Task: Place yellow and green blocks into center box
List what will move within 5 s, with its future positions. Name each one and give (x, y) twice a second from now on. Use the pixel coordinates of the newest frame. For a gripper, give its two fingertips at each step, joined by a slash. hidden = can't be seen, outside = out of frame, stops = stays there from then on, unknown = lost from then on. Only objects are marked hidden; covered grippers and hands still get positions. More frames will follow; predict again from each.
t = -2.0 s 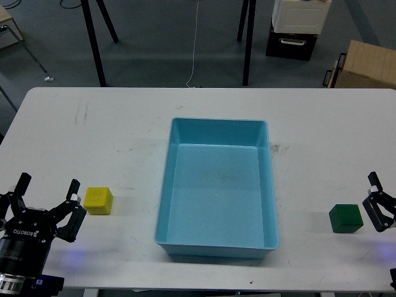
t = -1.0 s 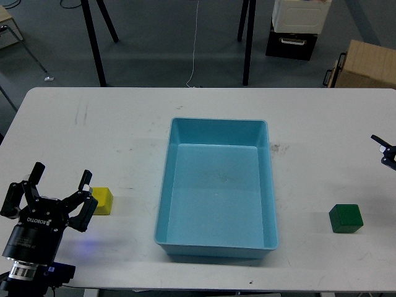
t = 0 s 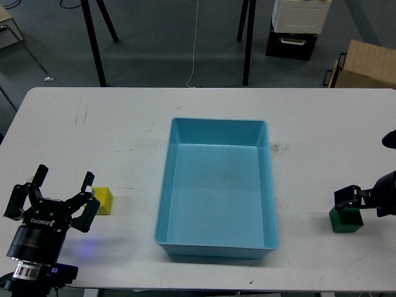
green block: (346, 218) (346, 218) (343, 218) (293, 209) (241, 199) (221, 196) stops
robot's left gripper: (50, 168)/(93, 175) (53, 171)/(95, 178) (54, 173)/(95, 179) (54, 173)/(96, 179) (54, 173)/(95, 179) (54, 173)/(95, 179) (55, 171)/(96, 178) (55, 165)/(96, 172) (53, 167)/(95, 173) (51, 167)/(93, 173) (33, 163)/(77, 169)
robot's right gripper: (336, 206)/(375, 214) (323, 219)/(361, 221) (337, 214)/(337, 214) (308, 166)/(308, 166) (221, 179)/(223, 179) (205, 191)/(233, 181) (179, 132)/(215, 137) outside/(260, 27) outside outside outside/(395, 156)

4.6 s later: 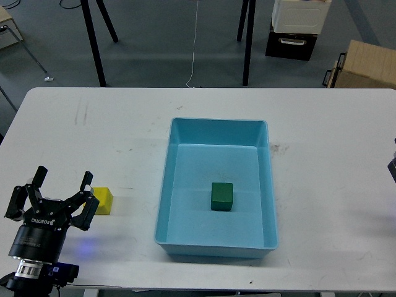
yellow block: (98, 201) (98, 201) (98, 201) (98, 201) (98, 201) (98, 201) (98, 201) (98, 201) (95, 202) (89, 202) (119, 188)
robot's left gripper: (50, 169)/(91, 175) (17, 161)/(62, 165) outside/(0, 115) outside/(28, 87) (99, 59)/(88, 94) (125, 132)/(95, 142) (121, 173)/(89, 169) (116, 189)/(84, 185) (105, 194)/(73, 190) (91, 195)/(87, 194) (91, 159)/(91, 159)
robot's right gripper: outside outside/(395, 157) outside/(395, 155) outside/(389, 154) outside/(389, 156) outside/(374, 162) outside/(377, 169) stops

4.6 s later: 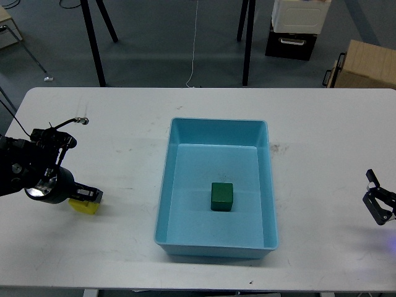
yellow block: (85, 200) (132, 183) (178, 166) (218, 163) (222, 174) (227, 185) (230, 193) stops
robot's left gripper: (86, 193)/(86, 193) (102, 131)/(102, 131) (179, 108)/(179, 108) (221, 158)/(221, 158) (228, 179)/(221, 171) (239, 194)/(220, 175) (241, 180)/(221, 161) (258, 97)/(226, 103) outside/(154, 30) (15, 38)/(65, 70) (4, 136)/(58, 147)
robot's right gripper: outside/(377, 169) outside/(378, 170) outside/(379, 171) outside/(381, 172) outside/(383, 175) outside/(383, 178) outside/(383, 179) outside/(380, 166) outside/(381, 144) outside/(381, 136) outside/(386, 168)

